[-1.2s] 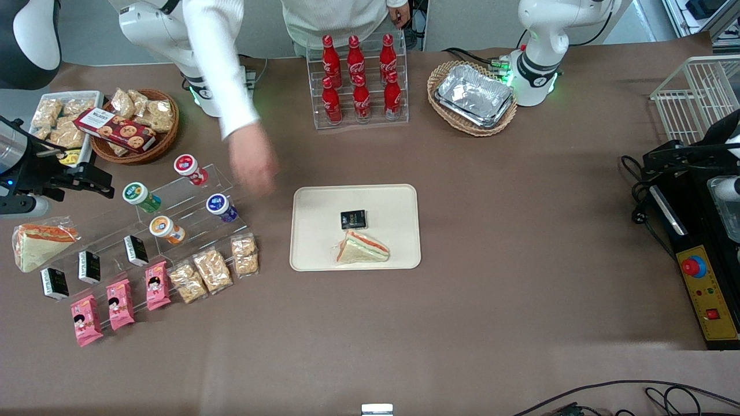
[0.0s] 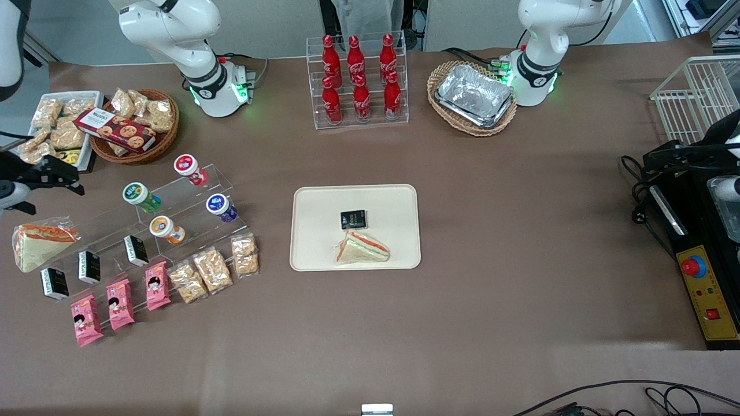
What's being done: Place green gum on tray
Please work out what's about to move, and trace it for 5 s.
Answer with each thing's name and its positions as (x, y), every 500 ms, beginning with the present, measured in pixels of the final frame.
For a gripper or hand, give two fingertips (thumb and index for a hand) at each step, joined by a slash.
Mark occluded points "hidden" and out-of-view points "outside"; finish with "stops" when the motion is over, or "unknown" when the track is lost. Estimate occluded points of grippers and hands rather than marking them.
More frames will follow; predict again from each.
green gum bottle: (141, 196) (141, 196) (141, 196) (142, 197) (137, 197) (124, 196) (114, 195) (142, 187) (170, 180) (225, 197) (277, 214)
gripper: (39, 210)/(82, 192) (91, 203)/(127, 187) (108, 205)/(142, 192) (120, 205)/(152, 193) (126, 203)/(157, 192) (134, 202)/(153, 196) (101, 198)/(122, 190) (56, 179)/(82, 169) (137, 175)/(162, 172) (218, 195)/(240, 199) (271, 210)/(288, 217)

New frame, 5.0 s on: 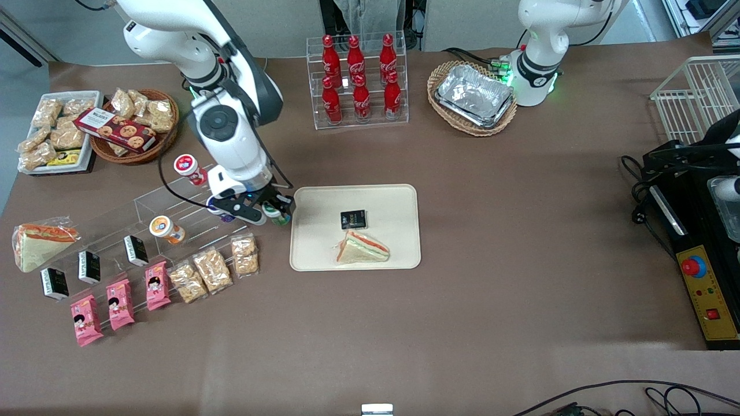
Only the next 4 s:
green gum bottle: (276, 214) (290, 221) (298, 216) (302, 211) stops
hand on the left: outside outside outside outside outside outside (332, 16)/(331, 27) (345, 9)/(344, 20) (362, 6)/(362, 15)
gripper: (269, 209)/(286, 216) (285, 218)/(301, 225) (293, 213)/(308, 220) (296, 206)/(311, 212) (294, 200)/(317, 211) (284, 200)/(310, 210) (234, 177)/(269, 187) (194, 155)/(237, 158) (84, 182)/(132, 174)

